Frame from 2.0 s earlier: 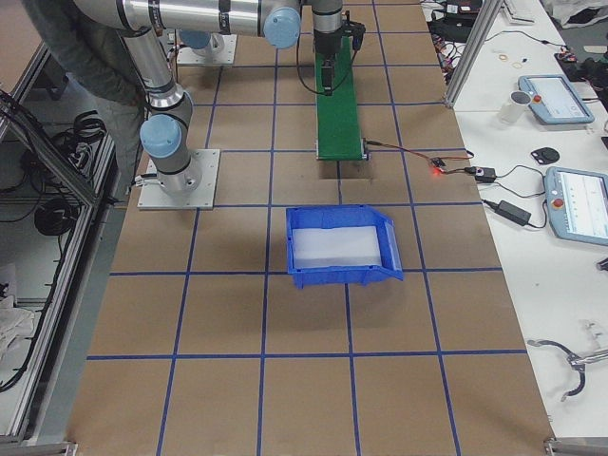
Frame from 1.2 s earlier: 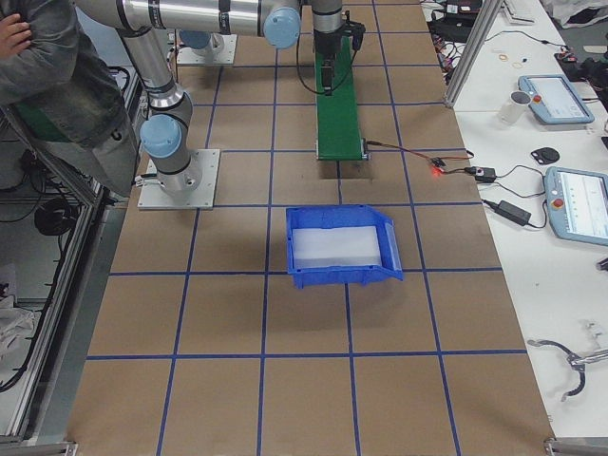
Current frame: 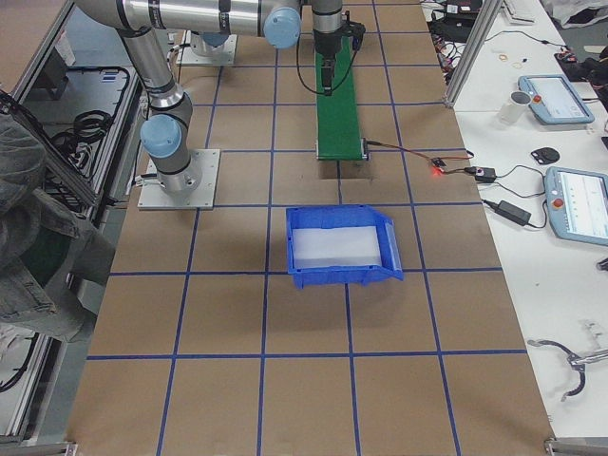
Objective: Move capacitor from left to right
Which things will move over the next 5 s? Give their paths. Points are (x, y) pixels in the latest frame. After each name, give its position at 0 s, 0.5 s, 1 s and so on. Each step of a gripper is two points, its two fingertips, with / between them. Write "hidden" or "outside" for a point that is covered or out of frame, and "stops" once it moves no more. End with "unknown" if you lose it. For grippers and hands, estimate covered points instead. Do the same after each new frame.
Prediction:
robot's left gripper: outside outside outside outside outside/(321, 0) outside/(322, 3) outside/(318, 8) (311, 1)/(311, 10) (304, 0)/(303, 9) outside/(311, 1) outside

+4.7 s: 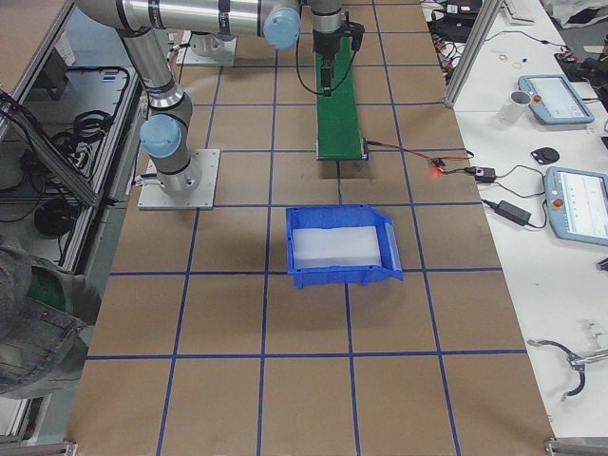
robot's left gripper: outside outside/(323, 0) outside/(323, 4) outside/(322, 6) (320, 1)/(321, 7) (319, 1)/(319, 5) outside outside outside (342, 8)/(342, 11) (341, 16)/(341, 20)

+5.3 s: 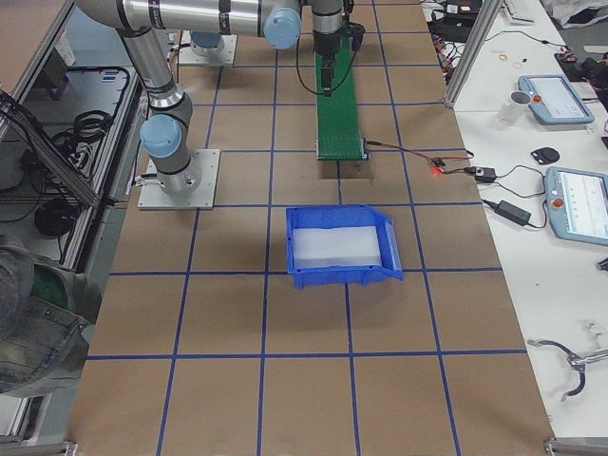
robot's left gripper: (344, 20)/(345, 24) (335, 26)/(336, 30) (334, 26)/(335, 30) (338, 16)/(341, 27) (347, 1)/(351, 13) outside outside outside outside outside/(321, 1) outside/(321, 2)
robot's right gripper: (330, 80)/(327, 96) (330, 80)/(327, 96) (330, 80)/(327, 97) (330, 80)/(327, 96) (329, 80)/(327, 97) (329, 83)/(328, 100) (337, 87)/(337, 105) (344, 87)/(344, 107) (341, 89)/(342, 109) (334, 95)/(334, 113) (338, 99)/(338, 117)

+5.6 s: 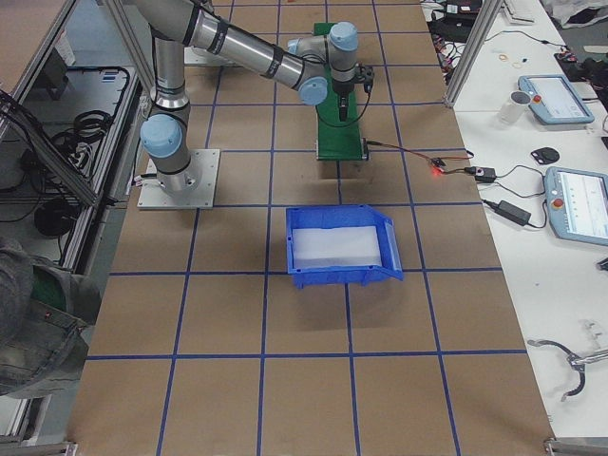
small dark capacitor: hidden hidden hidden hidden hidden hidden (338, 102) (338, 106) (339, 111) (343, 114) (350, 114)
robot's right gripper: (342, 102)/(342, 120) (343, 102)/(342, 120) (342, 103)/(342, 121) (343, 102)/(343, 120) (342, 99)/(342, 117) (339, 103)/(339, 120) (339, 102)/(338, 120) (343, 97)/(342, 116) (338, 104)/(337, 122) (333, 113)/(333, 124) (343, 112)/(343, 118)

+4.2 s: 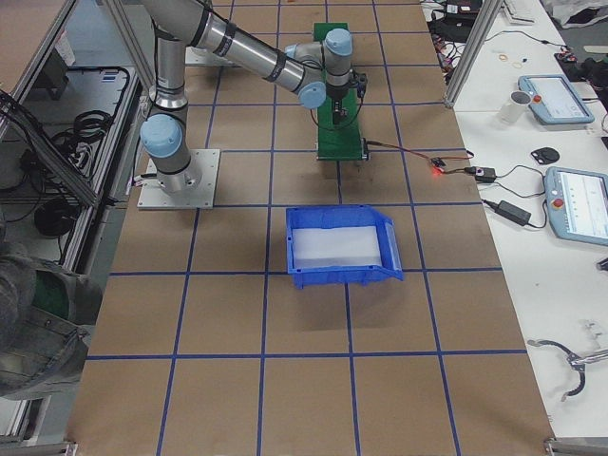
small dark capacitor: (339, 113) (346, 114) (353, 115) (353, 135) (348, 170) (339, 213) (342, 224) (344, 236) (346, 246) stops
robot's right gripper: (336, 109)/(335, 124) (337, 115)/(337, 122) (347, 112)/(347, 118) (347, 134)/(348, 140) (338, 172)/(339, 179) (331, 212)/(332, 221) (339, 229)/(341, 239) (344, 238)/(345, 248) (346, 235)/(347, 249) (347, 229)/(351, 253) (356, 208)/(359, 234)

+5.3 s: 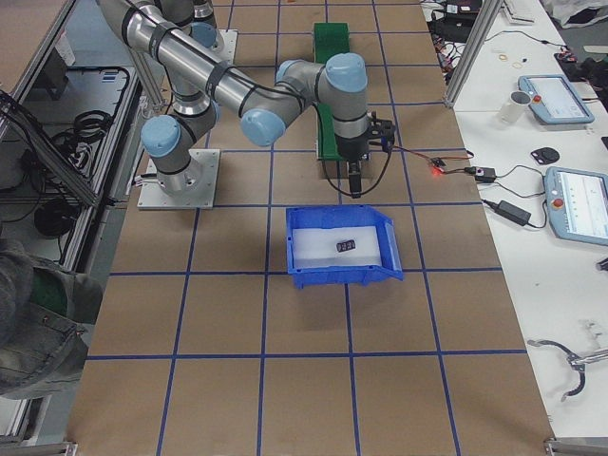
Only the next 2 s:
robot's right gripper: (356, 177)/(357, 201) (347, 132)/(347, 153) (341, 93)/(339, 111) (336, 77)/(333, 94) (336, 76)/(333, 93)

